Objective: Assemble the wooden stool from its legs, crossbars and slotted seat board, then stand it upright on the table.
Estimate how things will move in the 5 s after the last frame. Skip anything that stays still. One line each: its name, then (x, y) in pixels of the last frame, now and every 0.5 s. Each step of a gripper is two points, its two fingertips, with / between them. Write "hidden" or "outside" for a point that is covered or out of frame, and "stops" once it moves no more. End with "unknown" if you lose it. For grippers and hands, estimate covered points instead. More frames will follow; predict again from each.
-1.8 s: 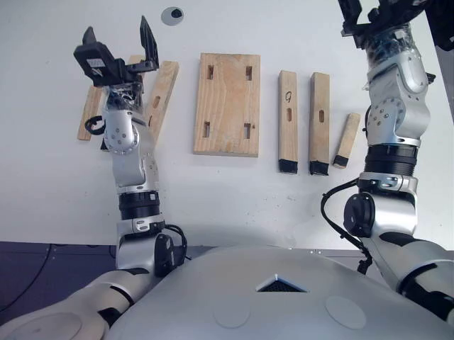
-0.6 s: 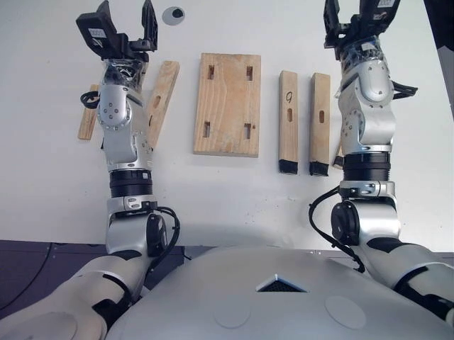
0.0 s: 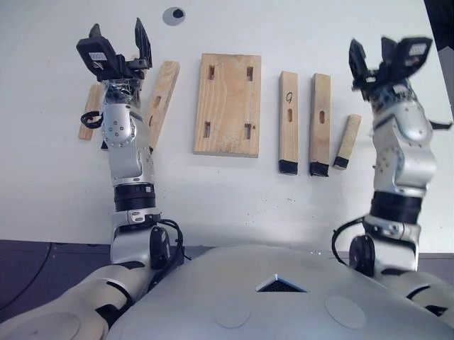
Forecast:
short wooden crossbar with black tip: (347, 141) (347, 141) (349, 141) (357, 112) hidden hidden (265, 5) (264, 3) (219, 13) (139, 39) (102, 65)
left gripper: (96, 23)/(138, 18) (92, 46)/(132, 39) (93, 58)/(132, 50) (95, 60)/(133, 50) outside outside (216, 0)/(248, 0) (222, 0)/(245, 0) (192, 0)/(209, 0) (119, 18)/(135, 17) (84, 45)/(98, 44)
right gripper: (353, 39)/(383, 37) (340, 115)/(366, 113) (339, 145)/(358, 141) (349, 116)/(366, 112) outside (273, 0)/(292, 0) (255, 1)/(277, 0) (244, 1)/(269, 0) (263, 9)/(291, 0) (298, 21)/(329, 8) (312, 29)/(341, 17)

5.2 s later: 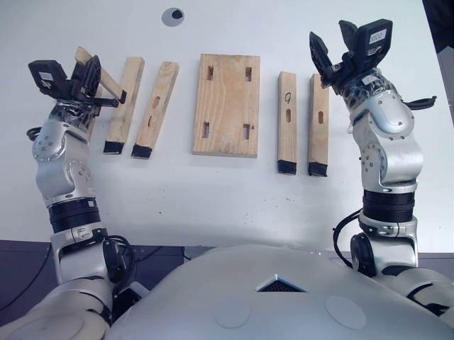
short wooden crossbar with black tip: (101, 74) (104, 79) (107, 79) (108, 76) (107, 74) (93, 48) (73, 9) hidden hidden hidden hidden
wooden leg with black tip: (124, 106) (124, 108) (125, 106) (127, 104) (129, 102) (119, 76) (139, 38) (220, 37) (241, 37) (244, 39) (256, 34)
left gripper: (83, 56)/(96, 55) (87, 62)/(101, 60) (106, 90)/(118, 90) (111, 101)/(130, 105) (106, 115)/(130, 120) (98, 106)/(122, 109) (120, 75)/(144, 79) (197, 67)/(216, 73) (213, 68)/(232, 76) (215, 71)/(233, 78) (224, 69)/(231, 79)
right gripper: (311, 31)/(340, 20) (309, 34)/(337, 23) (310, 35)/(338, 24) (314, 39)/(342, 30) (315, 42)/(343, 33) (314, 40)/(342, 31) (307, 28)/(332, 21) (281, 5)/(299, 4) (258, 0)/(277, 0) (247, 0)/(267, 0) (251, 0)/(268, 0)

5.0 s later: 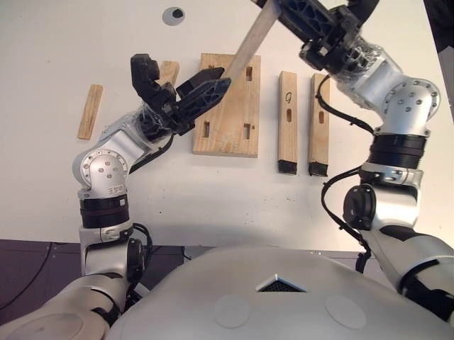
short wooden crossbar with black tip: hidden (249, 23) (233, 61) (225, 76) (214, 90) (208, 91) (203, 89) (205, 90) (210, 95) (215, 100) (220, 104)
wooden leg with black tip: (256, 34) (293, 44) (285, 62) (281, 75) (269, 81) (260, 79) (255, 73) (258, 74) (263, 78) (269, 83) (275, 86)
slotted wooden seat board: (227, 105) (227, 105) (227, 105) (225, 103) (222, 99) (220, 98) (217, 97) (218, 96) (222, 98) (224, 103) (226, 106)
left gripper: (224, 69)/(231, 79) (91, 14)/(116, 1) (92, 30)/(115, 12) (96, 37)/(117, 19) (100, 48)/(120, 30) (103, 57)/(122, 39) (104, 61)/(122, 43) (104, 66)/(123, 48) (106, 74)/(125, 56) (108, 81)/(128, 64) (109, 85)/(130, 69)
right gripper: (251, 0)/(268, 0) (292, 30)/(283, 44) (274, 64)/(266, 81) (266, 75)/(260, 98) (254, 83)/(251, 108) (249, 81)/(245, 107) (244, 77)/(241, 103) (245, 78)/(243, 105) (249, 82)/(249, 108) (253, 88)/(253, 113) (261, 92)/(258, 117)

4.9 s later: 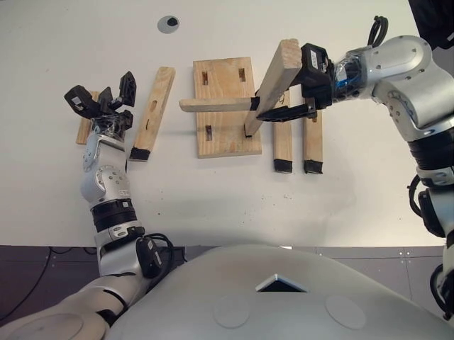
wooden leg with black tip: (274, 86) (278, 86) (282, 85) stops
wooden leg marked 9: (287, 122) (287, 122) (287, 122) (286, 122) (283, 121) (281, 108) (272, 63) (264, 18) (250, 30) (244, 25) (194, 26)
left gripper: (109, 86)/(130, 71) (109, 78)/(131, 63) (108, 69)/(132, 55) (105, 61)/(130, 48) (107, 62)/(132, 48) (117, 54)/(142, 42) (162, 27)/(184, 21) (206, 0)/(226, 0) (220, 0)/(240, 0) (216, 0)/(234, 0) (185, 6)/(202, 9)
right gripper: (257, 92)/(256, 118) (277, 91)/(265, 115) (297, 90)/(273, 112) (300, 103)/(271, 119) (293, 127)/(270, 135) (292, 109)/(274, 117) (274, 55)/(260, 60) (257, 0)/(245, 3) (245, 6)/(233, 25) (240, 0)/(226, 16) (266, 0)/(247, 8)

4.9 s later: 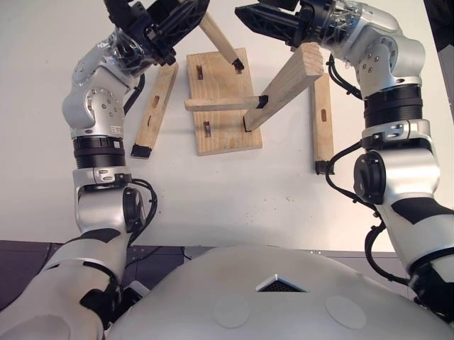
short wooden crossbar with black tip: (226, 103) (226, 103) (226, 103) (226, 103) (227, 103) (228, 104) (230, 106) (233, 106) (236, 105) (242, 100) (251, 96)
wooden leg with black tip: (283, 86) (283, 86) (283, 86) (284, 87) (286, 87) (287, 88) (288, 90) (291, 90) (295, 87) (300, 82) (309, 77)
wooden leg marked 9: (206, 23) (142, 40) (148, 80) (155, 86) (163, 91) (169, 97) (170, 98) (174, 97) (182, 98) (194, 92) (203, 86)
slotted wooden seat board: (223, 102) (223, 102) (223, 102) (224, 102) (224, 102) (225, 103) (225, 104) (226, 104) (227, 104) (232, 102) (238, 98)
left gripper: (192, 0)/(211, 0) (158, 29)/(170, 45) (176, 82)/(184, 101) (183, 87)/(190, 108) (190, 92)/(196, 116) (195, 98)/(201, 123) (197, 100)/(202, 124) (199, 99)/(205, 124) (204, 100)/(210, 124) (214, 96)/(219, 120) (221, 92)/(226, 116)
right gripper: (252, 0)/(235, 10) (323, 0)/(298, 0) (316, 0)/(292, 0) outside outside outside (205, 65)/(204, 91) (213, 93)/(217, 120) (214, 98)/(215, 117) (221, 93)/(221, 111) (220, 88)/(220, 106)

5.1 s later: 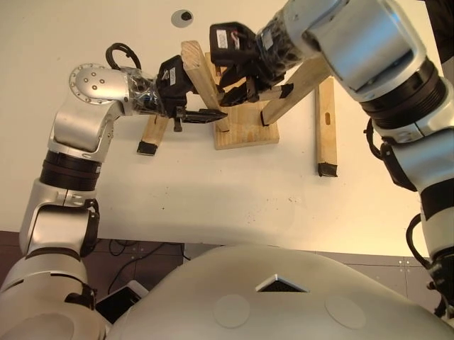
short wooden crossbar with black tip: (253, 96) (255, 108) (279, 91) (303, 74) (302, 79) (304, 82) (271, 44) (251, 25) (231, 18) stops
wooden leg with black tip: (311, 76) (313, 81) (308, 56) (304, 31) (306, 35) (302, 38) (244, 25) (213, 19) (194, 18) stops
wooden leg marked 9: (205, 85) (205, 106) (261, 103) (318, 100) (316, 106) (323, 109) (304, 55) (287, 31) (266, 25) stops
slotted wooden seat board: (240, 98) (237, 106) (240, 109) (244, 113) (243, 115) (245, 121) (240, 116) (236, 112) (229, 106) stops
left gripper: (222, 91)/(228, 115) (213, 115)/(219, 141) (231, 120)/(238, 149) (249, 125)/(256, 158) (195, 32)/(216, 62) (201, 60)/(216, 82) (195, 89)/(203, 116) (185, 102)/(194, 130) (151, 92)/(168, 117) (126, 76)/(149, 100) (126, 78)/(150, 98)
right gripper: (219, 86)/(220, 106) outside outside (309, 66)/(286, 101) (309, 85)/(299, 127) (285, 156)/(277, 185) (287, 123)/(268, 148) (298, 94)/(277, 121) outside outside outside

